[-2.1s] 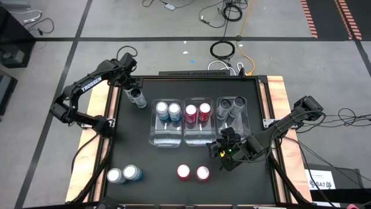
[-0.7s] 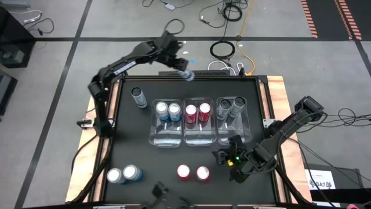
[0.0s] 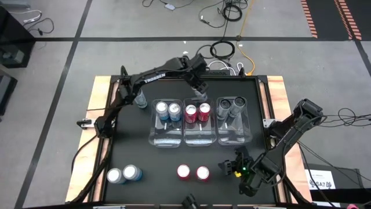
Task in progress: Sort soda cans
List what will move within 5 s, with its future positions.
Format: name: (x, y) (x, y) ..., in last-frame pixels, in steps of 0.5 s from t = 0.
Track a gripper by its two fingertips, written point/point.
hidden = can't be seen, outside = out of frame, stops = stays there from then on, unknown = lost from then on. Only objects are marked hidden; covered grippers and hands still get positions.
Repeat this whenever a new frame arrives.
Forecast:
silver can: (198, 90) (199, 88) (193, 92) (184, 97) (176, 102) (183, 127) (191, 143) hidden hidden hidden hidden
robot's left gripper: (198, 82)/(204, 88) (196, 81)/(203, 87) (199, 70)/(205, 76) (186, 64)/(192, 72) (167, 86)/(173, 96) (181, 121)/(185, 132) (191, 143)/(193, 155) (201, 146)/(204, 157) (200, 144)/(205, 154) stops
robot's right gripper: (218, 164)/(227, 163) (219, 164)/(228, 162) (219, 163)/(229, 161) (221, 161)/(230, 159) (227, 154)/(237, 150) (230, 159)/(240, 154) (228, 162)/(238, 157) (226, 166)/(235, 161) stops

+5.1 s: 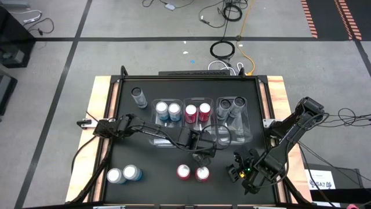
robot's left gripper: (198, 144)/(203, 153) (196, 145)/(204, 159) (196, 139)/(202, 154) (185, 130)/(184, 149) (174, 121)/(173, 140) (154, 125)/(150, 140) (148, 126)/(144, 139) stops
robot's right gripper: (226, 168)/(234, 160) (226, 167)/(234, 160) (222, 166)/(230, 158) (209, 157)/(217, 148) (199, 154)/(206, 143) (197, 146)/(205, 136) (193, 147)/(201, 137) (192, 148)/(200, 138) (191, 149)/(201, 136) (194, 148)/(206, 137) (190, 150)/(202, 139)

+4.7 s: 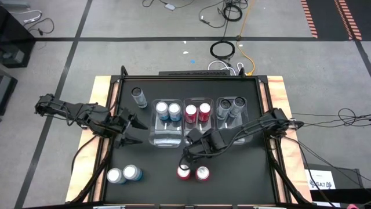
silver can: (198, 153) (198, 153) (198, 153) (198, 153) hidden hidden (233, 124) stops
robot's left gripper: (148, 130)/(142, 143) (148, 128)/(143, 141) (148, 128)/(143, 141) (148, 128)/(143, 141) (148, 128)/(143, 141) (149, 126)/(144, 139) (149, 124)/(145, 137) stops
robot's right gripper: (189, 152)/(201, 141) (190, 148)/(203, 137) (191, 152)/(203, 141) (192, 153)/(202, 143) (195, 154)/(202, 146) (209, 137)/(215, 130) (240, 122)/(248, 117) (240, 121)/(247, 116) (237, 120)/(244, 115) (233, 120)/(242, 115) (233, 118)/(242, 113)

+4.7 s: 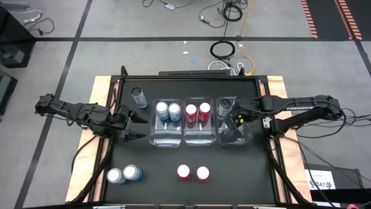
robot's left gripper: (149, 123)/(146, 136) (149, 123)/(146, 136) (149, 123)/(146, 136) (149, 122)/(147, 135) (150, 114)/(148, 127) (147, 105)/(149, 117) (146, 102)/(150, 113) (130, 73)/(141, 80) (135, 67)/(147, 73) (134, 78)/(146, 84) (133, 88)/(145, 93)
robot's right gripper: (233, 120)/(243, 115) (233, 116)/(243, 112) (234, 115)/(244, 111) (235, 104)/(245, 100) (232, 111)/(242, 108) (226, 124)/(236, 120) (221, 131)/(231, 126) (218, 134)/(228, 129) (216, 135)/(227, 130) (215, 136)/(225, 130) (215, 138)/(225, 133)

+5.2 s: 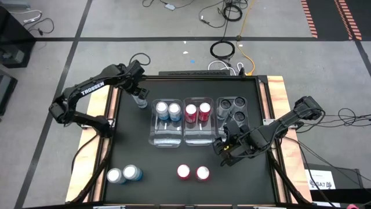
silver can: (139, 98) (139, 98) (149, 94) (159, 91) (174, 92) (209, 108) (218, 117) (222, 119) (224, 120) (226, 120) (227, 119)
robot's left gripper: (132, 91)/(144, 96) (135, 93)/(144, 96) (135, 93)/(143, 96) (139, 80)/(147, 83) (164, 85)/(170, 90) (204, 100)/(207, 110) (215, 111)/(218, 120) (217, 113)/(221, 122) (217, 112)/(221, 121) (217, 111)/(221, 121) (213, 111)/(217, 122)
robot's right gripper: (215, 138)/(225, 133) (215, 138)/(225, 133) (214, 139)/(224, 134) (217, 149)/(227, 144) (232, 166)/(241, 161) (236, 168)/(246, 164) (230, 178)/(240, 173) (227, 182)/(237, 178) stops

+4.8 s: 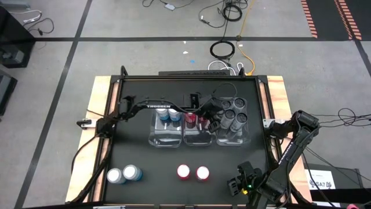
robot's left gripper: (216, 113)/(220, 123) (198, 113)/(202, 124) (177, 128)/(181, 140) (147, 136)/(152, 146) (140, 141)/(140, 154) (138, 143)/(136, 156) (134, 139)/(130, 153) stops
robot's right gripper: (227, 182)/(237, 178) (228, 179)/(237, 175) (222, 170)/(231, 163) (218, 165)/(224, 155) (197, 159)/(204, 148) (188, 160)/(195, 149) (188, 161)/(198, 149) (192, 167)/(203, 156) (195, 174)/(206, 163) (197, 181)/(207, 169) (200, 179)/(208, 170)

